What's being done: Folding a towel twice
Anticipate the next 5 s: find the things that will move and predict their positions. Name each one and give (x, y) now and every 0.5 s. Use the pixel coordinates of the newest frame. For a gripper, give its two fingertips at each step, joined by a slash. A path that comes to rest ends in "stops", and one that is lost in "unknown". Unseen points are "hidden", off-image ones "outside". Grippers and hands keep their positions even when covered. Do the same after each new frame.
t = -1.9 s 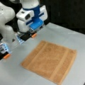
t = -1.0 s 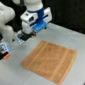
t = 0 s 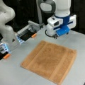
gripper: (56, 38)/(66, 34) (62, 40)/(72, 37) (67, 42)/(77, 39) (70, 46)/(79, 42) (71, 48)/(81, 45) (71, 49)/(81, 47) (71, 51)/(81, 48) (72, 51)/(81, 49) (71, 52)/(81, 49) (70, 52)/(80, 50) (71, 53)/(79, 51)

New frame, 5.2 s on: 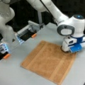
tan towel: (50, 61) (50, 61) (50, 61) (50, 61) (49, 61) (48, 60) (46, 59) (44, 58) (42, 57) (41, 56) (39, 56)
gripper: (72, 53)/(78, 51) (75, 52)/(75, 52) (75, 51)/(75, 51) (73, 52)/(74, 51) (71, 51)/(71, 51) (64, 45)/(64, 45) (56, 43)/(56, 43) (50, 43)/(51, 43) (47, 42)/(47, 42) (44, 41)/(44, 41) (40, 40)/(41, 40)

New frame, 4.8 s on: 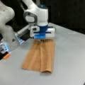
tan towel: (40, 56) (38, 55) (37, 54) (37, 54) (37, 54) (37, 54) (37, 54) stops
gripper: (42, 41)/(43, 41) (37, 39)/(38, 39) (36, 37)/(37, 37) (36, 38)/(36, 38) (33, 38)/(34, 38) (33, 38)/(34, 38) (32, 39)/(37, 39) (28, 37)/(37, 36) (27, 33)/(36, 32) (34, 35)/(43, 33) (40, 33)/(49, 32)

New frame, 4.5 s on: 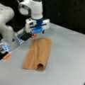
tan towel: (37, 54) (37, 54) (37, 54) (37, 54) (37, 54) (37, 54) (37, 54) (37, 55) (37, 55) (38, 56) (39, 58)
gripper: (34, 35)/(43, 33) (40, 33)/(49, 32) (41, 35)/(50, 34) (44, 37)/(52, 35) (44, 39)/(52, 37) (45, 41)/(52, 39) (45, 41)/(52, 39) (46, 41)/(51, 40) (48, 41)/(48, 41) (47, 38)/(47, 38) (46, 41)/(46, 41)

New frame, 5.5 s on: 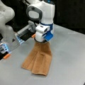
tan towel: (39, 59) (38, 60) (38, 60) (37, 61) (37, 62) (37, 63) stops
gripper: (44, 42)/(45, 42) (42, 43)/(43, 43) (39, 46)/(39, 46) (38, 48)/(38, 47) (36, 52)/(36, 52) (38, 57)/(38, 57) (41, 64)/(41, 63) (40, 67)/(40, 67) (41, 69)/(41, 68) (40, 69)/(40, 68) (37, 74)/(40, 67)

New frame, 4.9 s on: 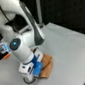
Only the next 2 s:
gripper: (37, 73)/(40, 67) (32, 74)/(37, 63) (27, 65)/(34, 55) (27, 59)/(34, 50) (27, 52)/(35, 44)

